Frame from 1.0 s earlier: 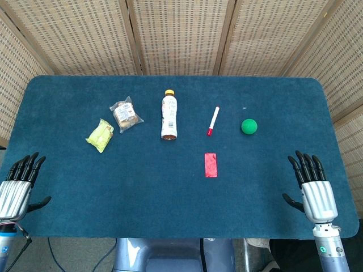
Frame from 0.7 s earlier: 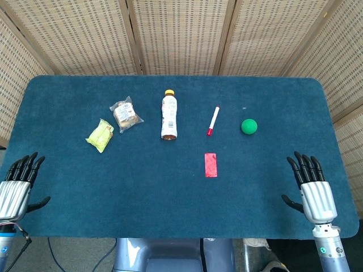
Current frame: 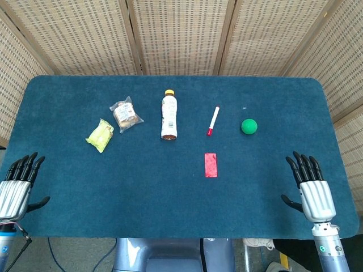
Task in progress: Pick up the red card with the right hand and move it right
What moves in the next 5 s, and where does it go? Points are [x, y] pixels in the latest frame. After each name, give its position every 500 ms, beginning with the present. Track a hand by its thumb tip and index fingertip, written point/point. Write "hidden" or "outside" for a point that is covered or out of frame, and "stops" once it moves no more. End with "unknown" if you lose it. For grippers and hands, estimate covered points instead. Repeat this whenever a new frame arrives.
right robot hand: [282, 196]/[286, 158] [268, 191]/[269, 152] [234, 181]/[233, 142] [214, 183]/[212, 146] [208, 181]/[207, 147] [207, 181]/[206, 148] [208, 178]/[207, 147] [212, 164]/[208, 142] [214, 169]/[210, 143] [210, 181]/[208, 148] [209, 179]/[207, 147]

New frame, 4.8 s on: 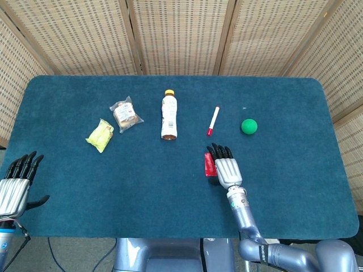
red card: [211, 165] [211, 165] [211, 164] [211, 164] [211, 164] [211, 164] [211, 163] [210, 162] [208, 158] [206, 149] [206, 145]
right robot hand: [209, 180]/[207, 147] [209, 178]/[206, 147] [210, 176]/[207, 149] [211, 174]/[209, 159] [212, 174]/[211, 169] [211, 174]/[211, 170] [211, 174]/[210, 171] [208, 170]/[208, 167] [205, 162]/[205, 159] [205, 151]/[205, 147] [206, 146]/[206, 143]

